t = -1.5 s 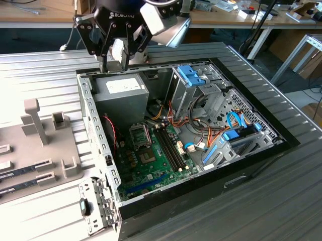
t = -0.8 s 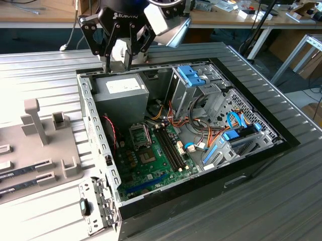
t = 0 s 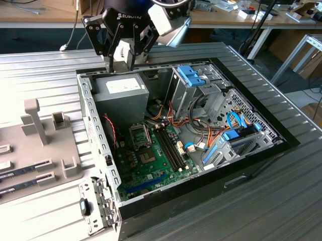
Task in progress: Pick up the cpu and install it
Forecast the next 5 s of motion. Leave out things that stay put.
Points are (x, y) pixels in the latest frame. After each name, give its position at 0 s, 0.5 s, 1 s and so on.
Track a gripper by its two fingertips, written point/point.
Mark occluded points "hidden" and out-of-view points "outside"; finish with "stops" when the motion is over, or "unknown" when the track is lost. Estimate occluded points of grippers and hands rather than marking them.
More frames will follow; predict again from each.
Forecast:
square silver CPU: (120, 67) (122, 67) (124, 67) (126, 67) (128, 67) (130, 67) (132, 67) (134, 67) (136, 67) (138, 67) (139, 67)
gripper: (128, 68)/(110, 69) (130, 68)/(112, 69) (131, 68)/(114, 69) (133, 68)/(116, 69) (135, 68)/(118, 69) (137, 68)/(120, 69) (139, 68)/(122, 69) (141, 68)/(124, 69) (143, 68)/(126, 69) (145, 68)/(128, 69) (146, 68)/(130, 69)

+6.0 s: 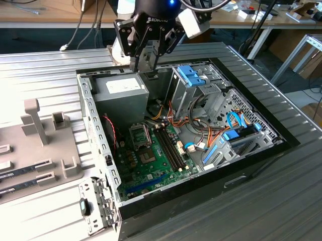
square silver CPU: (143, 67) (145, 67) (147, 67) (148, 67) (150, 67) (151, 67) (153, 67) (155, 67) (156, 67) (158, 67) (159, 67)
gripper: (150, 68)/(134, 69) (152, 68)/(136, 69) (153, 68)/(137, 69) (155, 68)/(139, 69) (156, 68)/(140, 69) (158, 68)/(142, 69) (159, 68)/(144, 69) (161, 68)/(145, 69) (162, 68)/(147, 69) (164, 68)/(149, 69) (165, 68)/(151, 69)

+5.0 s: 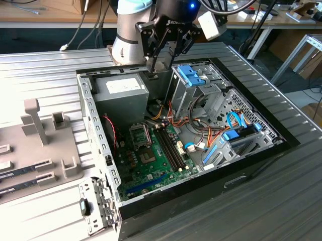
square silver CPU: (159, 67) (161, 67) (163, 67) (165, 67) (167, 67) (169, 67) (170, 66) (172, 66) (174, 66) (176, 66) (177, 66)
gripper: (165, 68)/(151, 69) (167, 68)/(152, 69) (169, 68)/(154, 69) (170, 68)/(156, 69) (172, 68)/(158, 69) (174, 68)/(160, 69) (176, 67)/(162, 69) (177, 67)/(163, 69) (179, 67)/(165, 69) (181, 67)/(167, 68) (182, 67)/(169, 68)

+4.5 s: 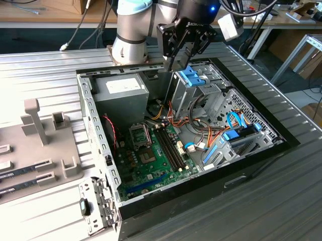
square silver CPU: (176, 66) (177, 66) (178, 66) (180, 66) (181, 67) (182, 69) (182, 70) (183, 71) (184, 72) stops
gripper: (181, 67)/(167, 68) (182, 67)/(169, 68) (184, 67)/(171, 68) (185, 67)/(172, 68) (186, 69)/(173, 70) (187, 70)/(174, 72) (188, 71)/(174, 73) (188, 72)/(175, 74) (188, 73)/(175, 75) stops

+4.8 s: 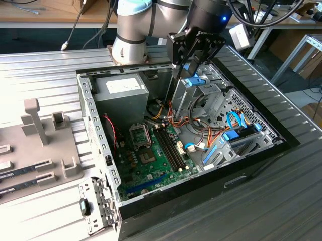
square silver CPU: (184, 74) (184, 75) (185, 76) (185, 77) (186, 78) (187, 79) (187, 80) (188, 82) (189, 83) (189, 84) (190, 85)
gripper: (189, 75)/(176, 76) (189, 75)/(176, 77) (190, 76)/(176, 78) (190, 78)/(177, 79) (191, 79)/(178, 80) (192, 80)/(178, 82) (192, 81)/(179, 83) (193, 82)/(180, 84) (193, 84)/(180, 85) stops

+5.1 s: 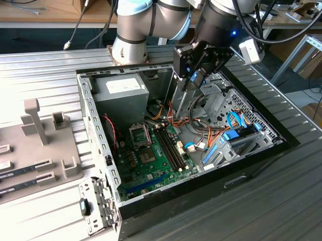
square silver CPU: (190, 85) (191, 86) (192, 88) (192, 89) (193, 91) (194, 92) (194, 93) (195, 95) (196, 96) (197, 98) (197, 99)
gripper: (195, 86)/(181, 88) (195, 87)/(182, 89) (196, 88)/(183, 90) (197, 90)/(183, 92) (198, 91)/(184, 93) (198, 92)/(185, 95) (199, 94)/(186, 96) (200, 95)/(186, 97) (200, 96)/(187, 98) (201, 97)/(188, 100) (202, 98)/(188, 101)

